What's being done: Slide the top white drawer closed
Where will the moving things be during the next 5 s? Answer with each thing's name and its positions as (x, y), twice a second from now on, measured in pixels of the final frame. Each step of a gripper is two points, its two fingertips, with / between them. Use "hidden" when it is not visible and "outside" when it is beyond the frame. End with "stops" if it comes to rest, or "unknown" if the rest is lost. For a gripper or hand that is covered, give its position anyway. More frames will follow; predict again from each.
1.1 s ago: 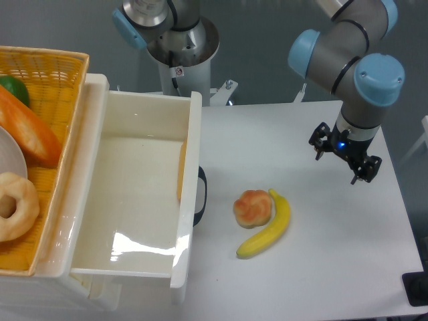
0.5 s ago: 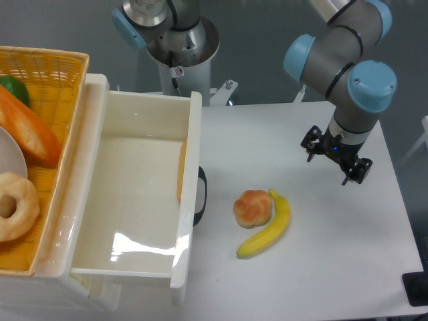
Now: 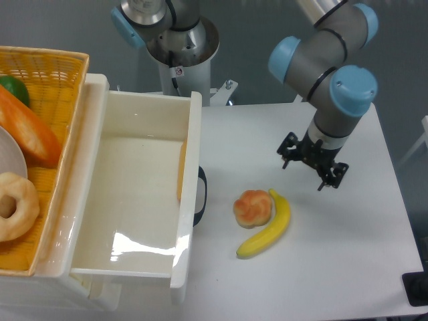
top white drawer: (139, 190) (139, 190) (139, 190) (139, 190) (139, 190) (136, 190) (125, 189) (115, 188) (102, 188) (88, 187) (72, 187)
gripper: (320, 185)/(288, 164) (290, 197)/(263, 185) (261, 199)/(261, 199) (235, 206)/(235, 206) (216, 195)/(216, 195) (207, 193)/(207, 193) (199, 193)/(199, 193) (188, 186)/(188, 186) (173, 183)/(173, 183) (158, 184)/(158, 184) (139, 184)/(139, 184)

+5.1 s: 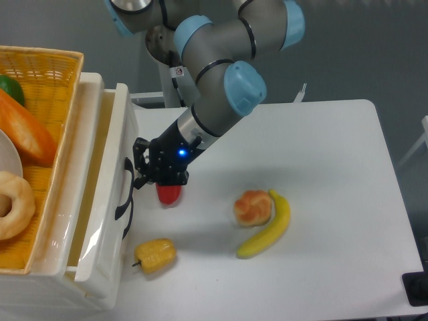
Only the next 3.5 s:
top white drawer: (69, 187) (63, 187) (57, 187) stops
gripper: (138, 185)/(138, 185) (128, 191)/(128, 191) (123, 191)/(123, 191) (123, 192)/(122, 191) (203, 199)/(177, 187) (287, 192)/(248, 179) (347, 183)/(309, 171) (381, 175)/(347, 156)

